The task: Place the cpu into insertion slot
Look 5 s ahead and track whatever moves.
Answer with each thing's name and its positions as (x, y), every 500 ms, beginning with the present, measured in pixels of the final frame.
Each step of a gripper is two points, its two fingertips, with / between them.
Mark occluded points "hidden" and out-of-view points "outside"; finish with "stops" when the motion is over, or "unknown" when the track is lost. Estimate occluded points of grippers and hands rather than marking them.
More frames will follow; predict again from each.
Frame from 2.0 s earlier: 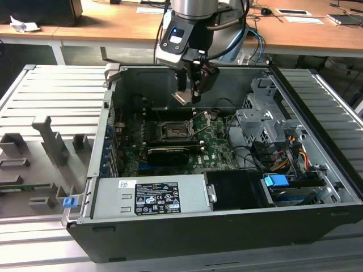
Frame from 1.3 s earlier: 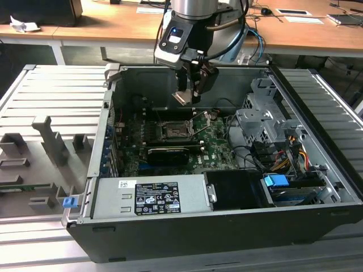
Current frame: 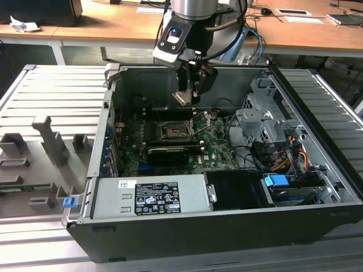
silver square CPU chip: (184, 97) (184, 97) (184, 98) (184, 99) (184, 99) (184, 99) (184, 100) (184, 100) (184, 100) (184, 102) (184, 105)
gripper: (193, 104)/(183, 93) (193, 105)/(183, 94) (193, 105)/(183, 94) (193, 106)/(183, 95) (193, 106)/(183, 95) (193, 107)/(183, 95) (193, 107)/(183, 96) (193, 107)/(183, 96) (193, 108)/(183, 96) (192, 110)/(184, 98) (191, 113)/(184, 101)

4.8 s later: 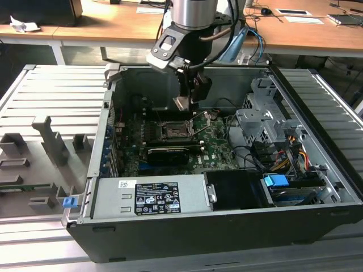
silver square CPU chip: (184, 103) (183, 108) (183, 112) (183, 116) (182, 118) (181, 121) (179, 124) (179, 124) stops
gripper: (192, 111)/(184, 99) (190, 116)/(184, 104) (189, 120)/(184, 108) (189, 124)/(184, 112) (186, 128)/(182, 116) (185, 131)/(182, 119) (184, 132)/(181, 119) (184, 132)/(181, 120) (183, 130)/(180, 118) (182, 131)/(179, 119) (180, 132)/(178, 120)

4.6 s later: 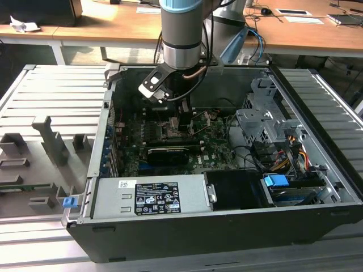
gripper: (182, 131)/(179, 119) (180, 132)/(178, 120) (179, 134)/(177, 123) (178, 136)/(177, 125) (178, 136)/(176, 125) (178, 137)/(176, 125) (178, 137)/(176, 125) (178, 137)/(176, 123) (177, 131)/(177, 127) (177, 128)/(177, 128) (178, 127)/(178, 127)

